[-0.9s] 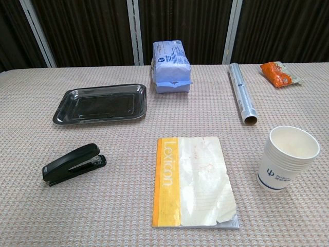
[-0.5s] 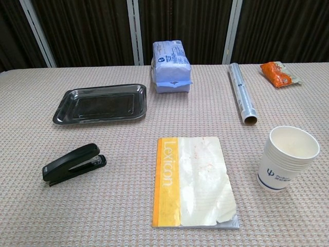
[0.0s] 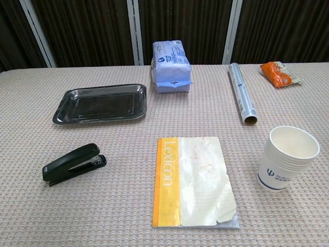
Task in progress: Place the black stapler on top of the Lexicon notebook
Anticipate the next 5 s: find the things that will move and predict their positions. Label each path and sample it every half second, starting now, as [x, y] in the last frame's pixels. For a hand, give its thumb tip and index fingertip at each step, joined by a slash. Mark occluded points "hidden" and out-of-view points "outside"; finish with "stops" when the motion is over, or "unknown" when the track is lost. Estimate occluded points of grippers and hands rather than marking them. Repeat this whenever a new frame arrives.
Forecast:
black stapler: [74, 164] [74, 164] [74, 164] [74, 164] [74, 164] [71, 166] [90, 142] [155, 126] [206, 142] [200, 157] [195, 168]
left robot hand: outside [0, 180]/[23, 115] [15, 195]/[40, 138] [39, 183]/[53, 134] [62, 184]/[71, 148] [70, 178]/[68, 157] [93, 152]/[87, 135] [156, 137]/[149, 118] [205, 154]/[199, 134] [199, 168]/[194, 149] [191, 179]/[198, 145]

